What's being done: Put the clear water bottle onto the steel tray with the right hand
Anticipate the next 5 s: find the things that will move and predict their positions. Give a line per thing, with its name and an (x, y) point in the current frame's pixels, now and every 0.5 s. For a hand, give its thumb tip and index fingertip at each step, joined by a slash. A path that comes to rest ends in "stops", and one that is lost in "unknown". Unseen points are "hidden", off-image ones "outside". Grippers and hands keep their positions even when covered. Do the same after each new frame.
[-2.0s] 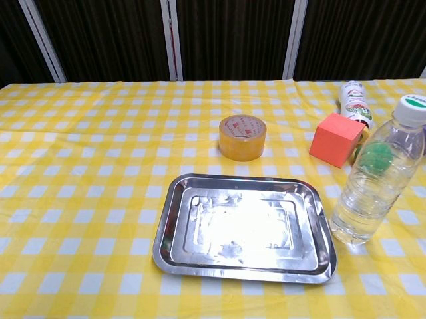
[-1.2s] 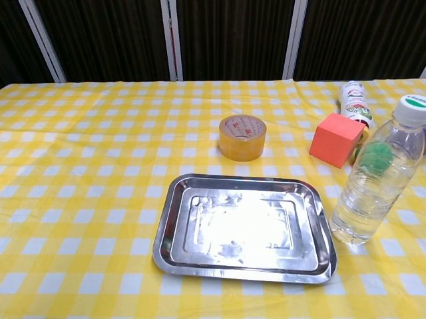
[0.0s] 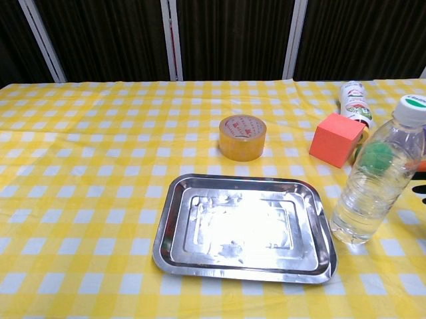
clear water bottle: (379, 174) (379, 174) (377, 174) (368, 175) (382, 177) (391, 175) (393, 124) (378, 118) (362, 102) (367, 53) (385, 55)
right robot hand: (425, 234)/(407, 165) (401, 231)/(368, 163) (367, 229)/(347, 158) (351, 222)/(336, 162) (349, 197)/(340, 173) (358, 187)/(355, 172) (360, 134)/(357, 121) (337, 141)/(333, 127) (317, 122)/(313, 109) (323, 65)/(320, 54) (339, 64)/(336, 58)

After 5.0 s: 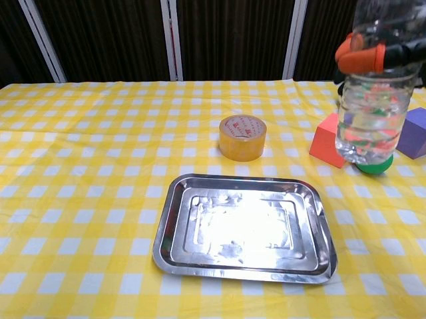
clear water bottle: (385, 55) (387, 112) (404, 16) (411, 66) (407, 112) hidden (418, 146) hidden (419, 123) (368, 110) (324, 148)
right robot hand: (339, 64)/(336, 58) (347, 125)/(343, 118) (372, 7)/(369, 0) (374, 76)/(368, 63) (369, 125)/(364, 113) outside (419, 114)/(411, 102) outside (399, 115)/(396, 100) (319, 135)/(317, 120) (276, 168)/(278, 153)

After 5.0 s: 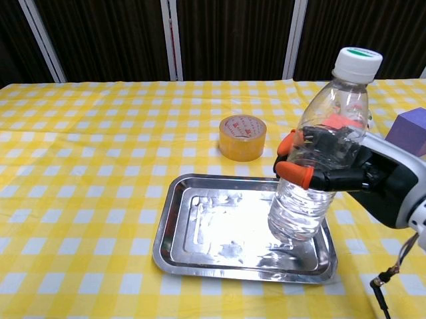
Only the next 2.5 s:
clear water bottle: (324, 148) (303, 156) (309, 161) (288, 186) (285, 189) (301, 187)
right robot hand: (276, 168)/(278, 153) (259, 169)/(264, 155) (268, 175)/(272, 161) (250, 203)/(252, 188) (256, 227)/(252, 171) (321, 193)/(299, 154)

